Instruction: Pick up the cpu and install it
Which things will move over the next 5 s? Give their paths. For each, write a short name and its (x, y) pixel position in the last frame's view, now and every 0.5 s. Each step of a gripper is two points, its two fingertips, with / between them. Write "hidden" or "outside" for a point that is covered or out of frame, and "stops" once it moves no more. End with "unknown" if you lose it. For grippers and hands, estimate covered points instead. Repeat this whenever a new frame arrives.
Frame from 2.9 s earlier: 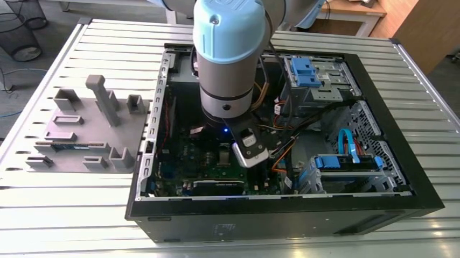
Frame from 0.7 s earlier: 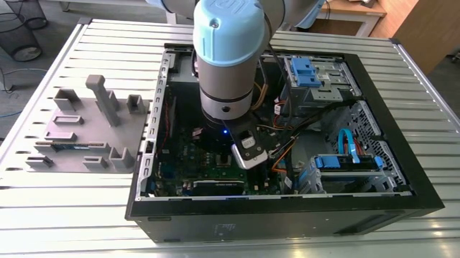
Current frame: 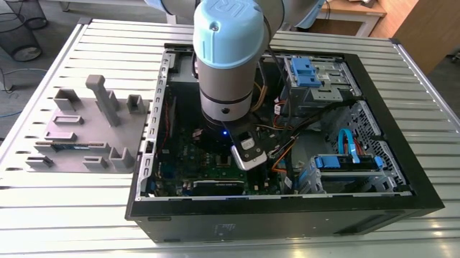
gripper: (228, 160)/(227, 160) (227, 161)/(227, 161) (228, 159)/(227, 159) (228, 156)/(228, 156) (228, 153)/(228, 153) (228, 152)/(228, 152) (228, 152)/(228, 152) (229, 152)/(229, 152) stops

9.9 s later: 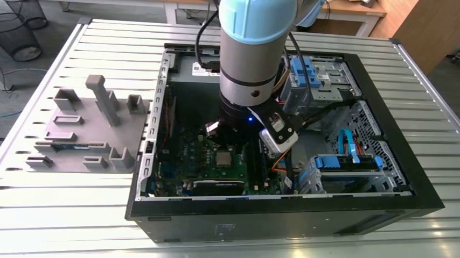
gripper: (240, 151)/(240, 151) (240, 151)/(240, 151) (240, 148)/(239, 148) (239, 144)/(239, 144) (239, 141)/(239, 141) stops

